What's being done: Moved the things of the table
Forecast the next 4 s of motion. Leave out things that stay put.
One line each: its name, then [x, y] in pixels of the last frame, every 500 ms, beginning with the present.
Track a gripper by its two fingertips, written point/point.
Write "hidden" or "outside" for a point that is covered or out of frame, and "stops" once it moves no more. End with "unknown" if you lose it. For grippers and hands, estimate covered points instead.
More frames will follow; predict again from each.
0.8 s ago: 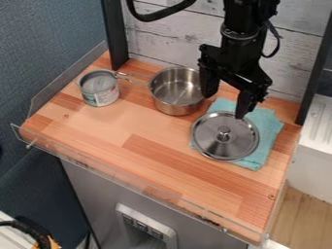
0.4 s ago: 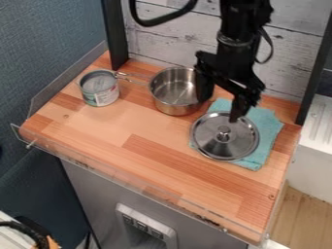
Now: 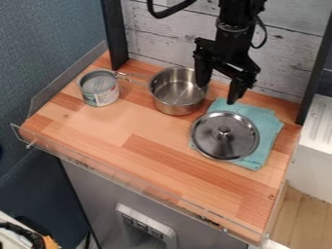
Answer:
small steel saucepan: [176, 90] [176, 90] [173, 89] [170, 79] [162, 73] [150, 109] [148, 129] [149, 144] [151, 150]
black robot gripper: [201, 86]/[230, 103] [190, 88]/[215, 103] [190, 96]/[203, 105] [189, 88]/[196, 94] [181, 81]/[188, 86] [170, 119]/[177, 125] [167, 143]/[173, 149] [164, 156]/[174, 166] [161, 150]/[184, 171]

